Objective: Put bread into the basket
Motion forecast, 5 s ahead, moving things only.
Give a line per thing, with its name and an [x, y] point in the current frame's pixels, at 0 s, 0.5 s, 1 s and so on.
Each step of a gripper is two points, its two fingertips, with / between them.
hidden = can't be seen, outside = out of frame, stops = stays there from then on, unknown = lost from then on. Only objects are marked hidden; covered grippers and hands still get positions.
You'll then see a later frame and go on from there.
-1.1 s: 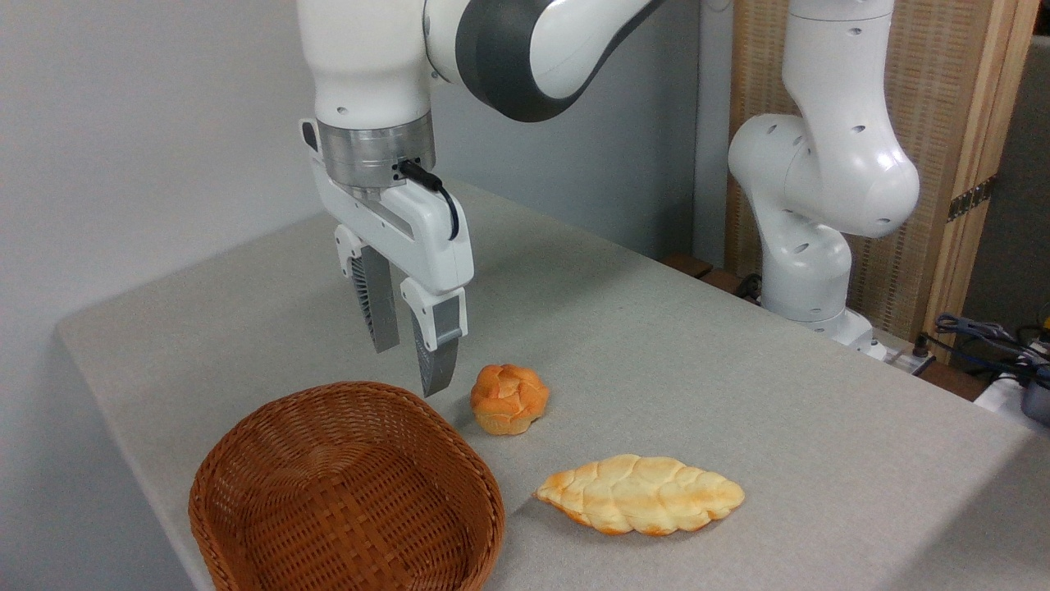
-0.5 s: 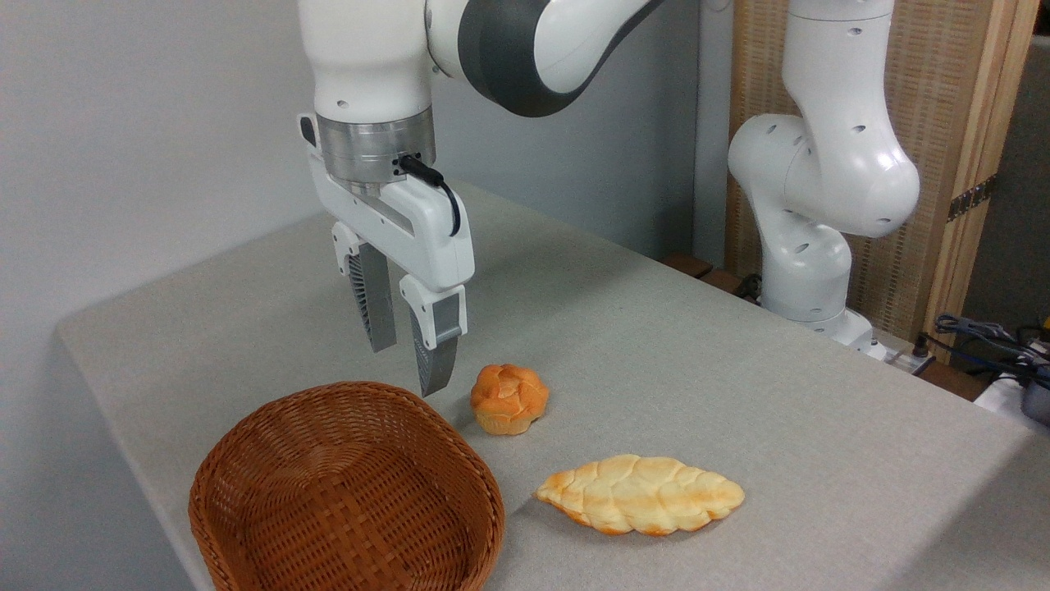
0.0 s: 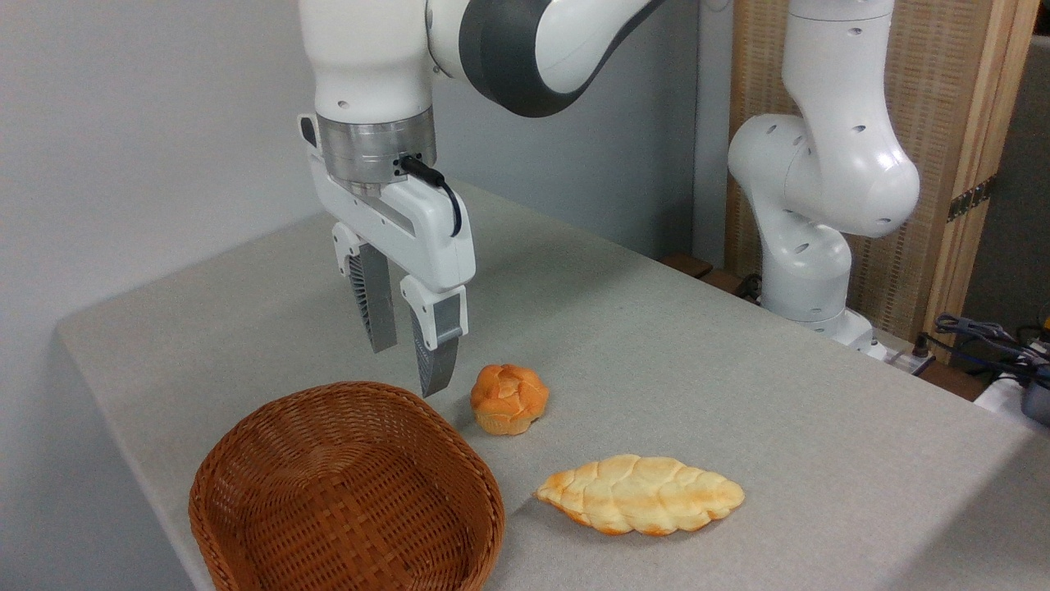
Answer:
robot gripper: [384, 348]/[435, 392] [384, 348]/[435, 392] [384, 348]/[435, 392] [387, 348]/[437, 392] [419, 351]/[468, 394] [476, 363]/[520, 404] [507, 377]/[546, 415] [509, 382]/[544, 417] [512, 388]/[534, 410] stops

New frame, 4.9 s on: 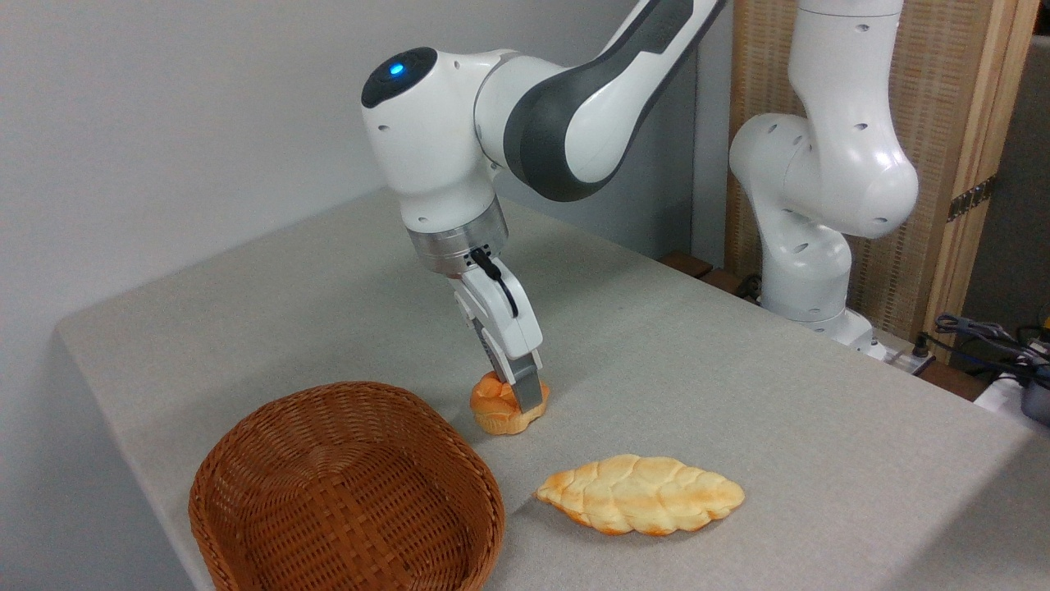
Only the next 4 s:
round orange bread bun: [509, 401] [509, 401] [514, 391] [509, 387] [461, 359] [405, 360] [361, 401] [359, 497] [349, 563]
robot gripper: [514, 391]/[530, 407] [512, 387]/[527, 402] [517, 373]/[532, 387] [510, 369]/[525, 384] [465, 341]/[479, 356] [412, 341]/[427, 356] [371, 382]/[387, 397] [361, 364]/[399, 414] [377, 353]/[422, 404]

